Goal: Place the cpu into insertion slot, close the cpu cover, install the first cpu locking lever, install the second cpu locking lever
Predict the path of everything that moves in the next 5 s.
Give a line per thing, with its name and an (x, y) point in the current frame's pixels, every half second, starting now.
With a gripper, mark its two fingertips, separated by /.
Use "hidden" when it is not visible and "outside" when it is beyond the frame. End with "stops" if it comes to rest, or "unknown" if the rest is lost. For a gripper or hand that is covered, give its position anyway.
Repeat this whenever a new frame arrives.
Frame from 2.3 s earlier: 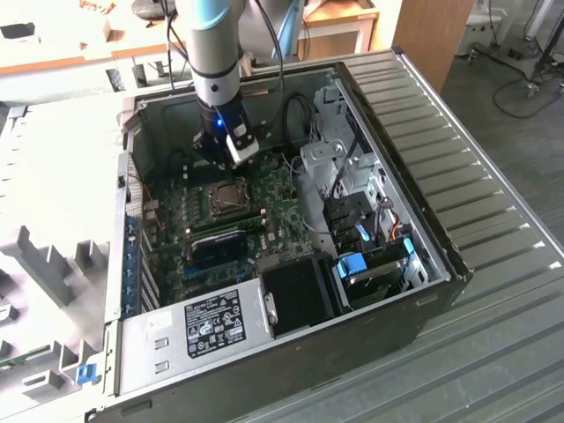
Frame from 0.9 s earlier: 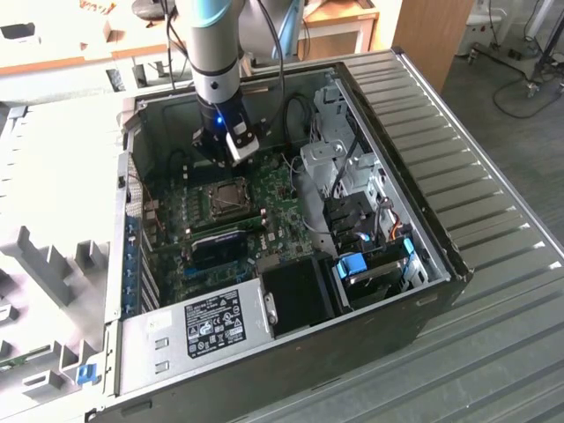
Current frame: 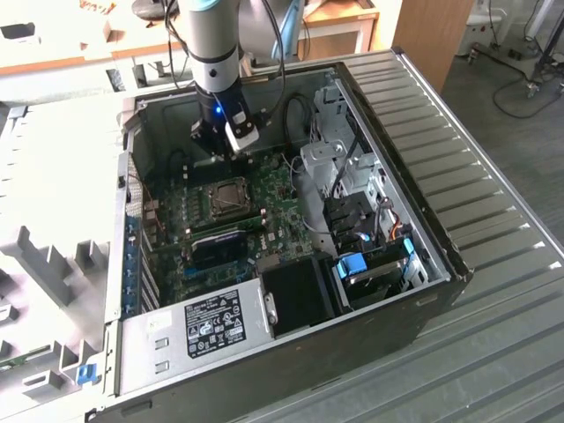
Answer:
black robot gripper: (227, 174)/(231, 173) (227, 174)/(231, 173) (227, 175)/(231, 174) (227, 177)/(231, 176) (228, 179)/(231, 178) (228, 181)/(232, 180) (228, 183)/(232, 182) (228, 187)/(231, 186) (227, 189)/(231, 188) stops

